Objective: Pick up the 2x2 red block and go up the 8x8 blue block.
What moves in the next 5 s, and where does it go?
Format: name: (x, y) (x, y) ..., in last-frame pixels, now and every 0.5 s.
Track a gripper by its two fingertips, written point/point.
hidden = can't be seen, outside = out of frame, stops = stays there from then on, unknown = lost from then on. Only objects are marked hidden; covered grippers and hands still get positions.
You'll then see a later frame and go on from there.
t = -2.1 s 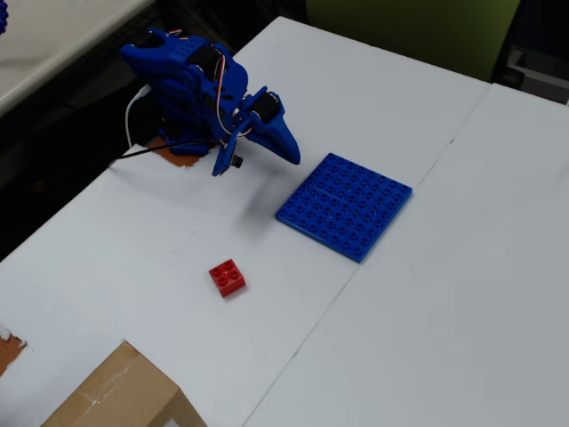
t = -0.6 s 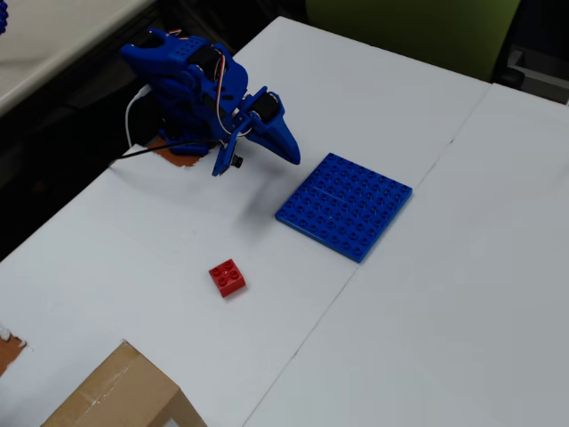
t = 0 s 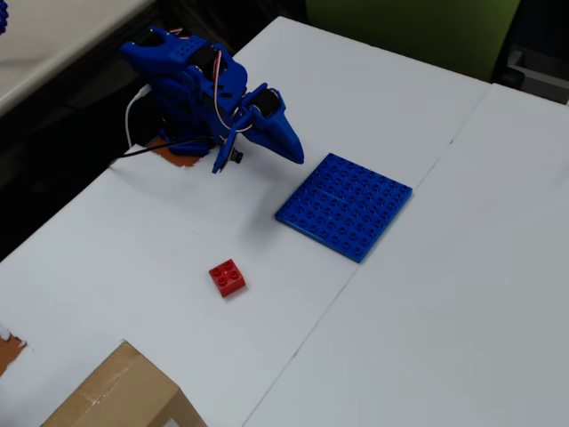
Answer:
red 2x2 block: (228, 278) (228, 278) (228, 278) (228, 278) (228, 278) (228, 278) (228, 278) (228, 278) (228, 277) (229, 275) (232, 265)
blue robot gripper: (300, 164)/(303, 159) (306, 154)/(309, 149) (279, 188)/(291, 180) (252, 223)/(272, 211) (225, 257)/(253, 242) (219, 271)/(249, 255) (218, 277)/(247, 261) (216, 283)/(244, 267) (217, 283)/(240, 270) (218, 281)/(238, 270) (221, 271)/(241, 260)

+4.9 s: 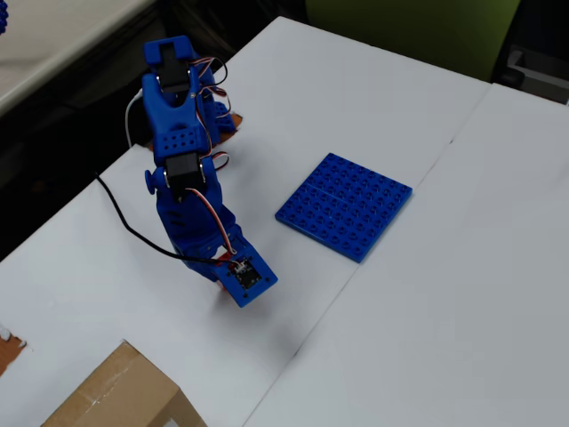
red 2x2 block: (230, 270) (237, 249) (264, 212) (297, 179) (312, 164) (326, 149) (336, 141) (341, 143) stops
blue robot gripper: (220, 276)/(239, 264) (227, 254)/(246, 244) (252, 220)/(273, 206) (284, 185)/(306, 172) (298, 165)/(321, 161) (312, 145)/(336, 149) (323, 134)/(348, 143) (328, 135)/(355, 144) (329, 137)/(357, 146) stops

